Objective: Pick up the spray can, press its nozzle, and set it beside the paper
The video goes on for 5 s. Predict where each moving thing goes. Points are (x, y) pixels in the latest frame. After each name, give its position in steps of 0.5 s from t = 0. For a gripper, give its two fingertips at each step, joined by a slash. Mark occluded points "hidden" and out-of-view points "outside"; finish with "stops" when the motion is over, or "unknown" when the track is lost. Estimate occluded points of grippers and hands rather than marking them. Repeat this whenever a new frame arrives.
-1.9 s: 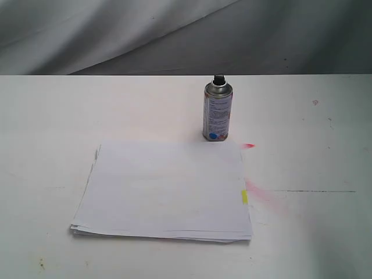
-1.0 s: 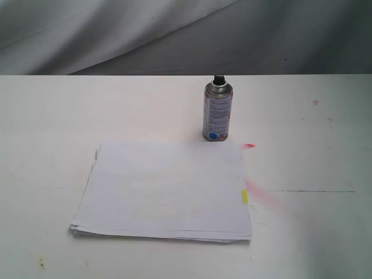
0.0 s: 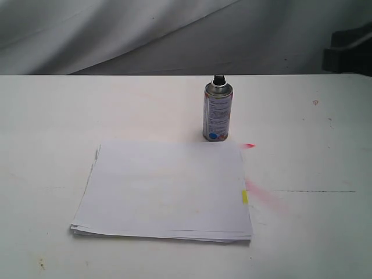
spray can: (217, 110) (217, 110) (217, 110) (217, 110) (217, 110) (217, 110) (217, 110) (217, 110) (217, 110) (219, 109) (220, 88)
robot's right gripper: (336, 44)/(336, 44) (239, 84)/(239, 84) (231, 120)/(231, 120) (233, 126)/(233, 126) (222, 128)/(251, 122) (219, 129)/(257, 121) (198, 112)/(234, 105) (198, 112)/(232, 107) (200, 114)/(231, 109) (203, 115)/(228, 111) (202, 100)/(228, 88)

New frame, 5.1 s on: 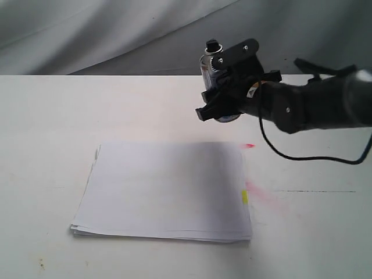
spray can: (220, 83) (237, 93) (228, 106) (211, 118) stops
robot's left gripper: outside outside outside outside outside outside outside outside outside (65, 67)/(65, 67) (89, 100)/(89, 100)
robot's right gripper: (205, 96)/(231, 82) (230, 115)/(251, 88) (220, 114)/(235, 81) (205, 138)/(214, 105) stops

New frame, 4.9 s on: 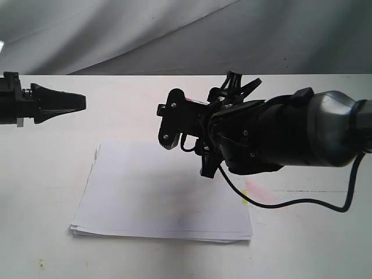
spray can: (208, 119) (208, 119) (208, 119) (208, 119) (208, 119) (208, 119) (208, 119) (208, 119) (208, 119) (210, 120) (216, 121)
robot's left gripper: (87, 102)/(87, 102) (130, 89)/(130, 89) (142, 105)/(142, 105) (146, 104)/(146, 104) (148, 108)/(148, 108) (155, 112)/(155, 112) (154, 105)/(154, 105) (154, 104)/(154, 104) (155, 104)/(155, 104) (166, 109)/(166, 109) (174, 112)/(174, 112)
robot's right gripper: (207, 136)/(217, 103) (207, 136)/(217, 103) (207, 136)/(217, 104) (207, 136)/(217, 104) (207, 136)/(217, 104) (207, 136)/(217, 104) (207, 136)/(217, 104) (207, 136)/(217, 104) (207, 136)/(217, 104) (209, 137)/(219, 104) (215, 139)/(225, 106)

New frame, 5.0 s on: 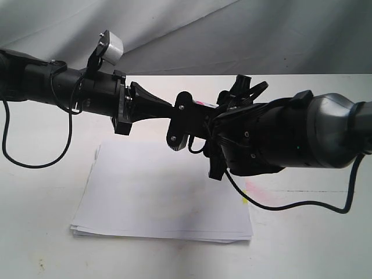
spray can: (216, 121) (216, 121) (217, 121) (217, 122) (212, 123) (207, 122) (207, 119) (299, 45) (290, 56) (266, 92) (257, 109)
robot's left gripper: (174, 112)/(174, 112) (174, 113)/(174, 113) (175, 112)/(175, 112) (180, 114)/(180, 114) (158, 108)/(158, 108) (148, 101)/(148, 101) (148, 101)/(148, 101) (113, 64)/(113, 64) (90, 28)/(90, 28) (89, 33)/(89, 33) (89, 34)/(89, 34)
robot's right gripper: (215, 139)/(225, 106) (215, 139)/(225, 106) (215, 139)/(225, 106) (218, 139)/(228, 107) (208, 141)/(217, 108) (205, 140)/(214, 107) (205, 139)/(214, 107) (270, 45)/(311, 25) (260, 78)/(294, 75) (241, 107)/(265, 102) (238, 116)/(262, 110)

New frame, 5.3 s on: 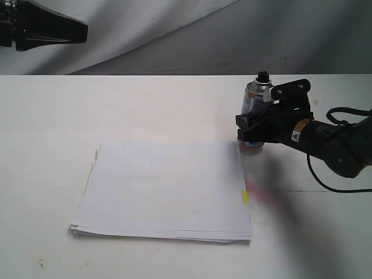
spray can: (256, 112) (255, 119) (254, 121) stops
robot's left gripper: (89, 34)/(89, 34) (89, 34)/(89, 34) (89, 34)/(89, 34) (89, 34)/(89, 34) (84, 19)/(84, 19) outside (30, 86)/(30, 86) (52, 107)/(52, 107) (65, 118)/(65, 118) (68, 120)/(68, 120) (87, 149)/(87, 149)
robot's right gripper: (238, 119)/(262, 112) (236, 128)/(260, 119) (236, 128)/(259, 119) (233, 128)/(262, 117) (243, 99)/(277, 86) outside outside outside outside outside outside

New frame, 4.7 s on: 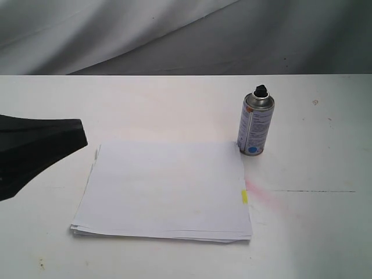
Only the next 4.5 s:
robot's left gripper: (81, 134)/(81, 134) (87, 151)/(87, 151) (69, 122)/(69, 122) outside outside outside outside stops

